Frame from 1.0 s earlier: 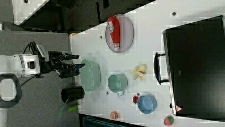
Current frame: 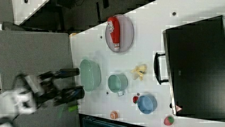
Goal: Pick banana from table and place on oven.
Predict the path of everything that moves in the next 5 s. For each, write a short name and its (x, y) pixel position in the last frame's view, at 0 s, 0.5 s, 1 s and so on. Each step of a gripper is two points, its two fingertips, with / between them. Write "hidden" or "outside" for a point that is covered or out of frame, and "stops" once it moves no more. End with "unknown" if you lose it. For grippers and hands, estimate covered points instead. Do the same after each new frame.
yellow plush peeled banana: (139, 72) (139, 72) (139, 72) (137, 72) (130, 72) (123, 72) (124, 71) (135, 70) (146, 68) (162, 69) (181, 75)
black robot gripper: (67, 72)/(82, 90) (112, 74)/(121, 87) (127, 71)/(135, 82) (129, 68)/(137, 77) (124, 70)/(131, 78) (119, 73)/(125, 79) (121, 74)/(126, 80) (131, 73)/(138, 79) (142, 72)/(149, 78) (144, 70)/(153, 77) (137, 68)/(150, 78)

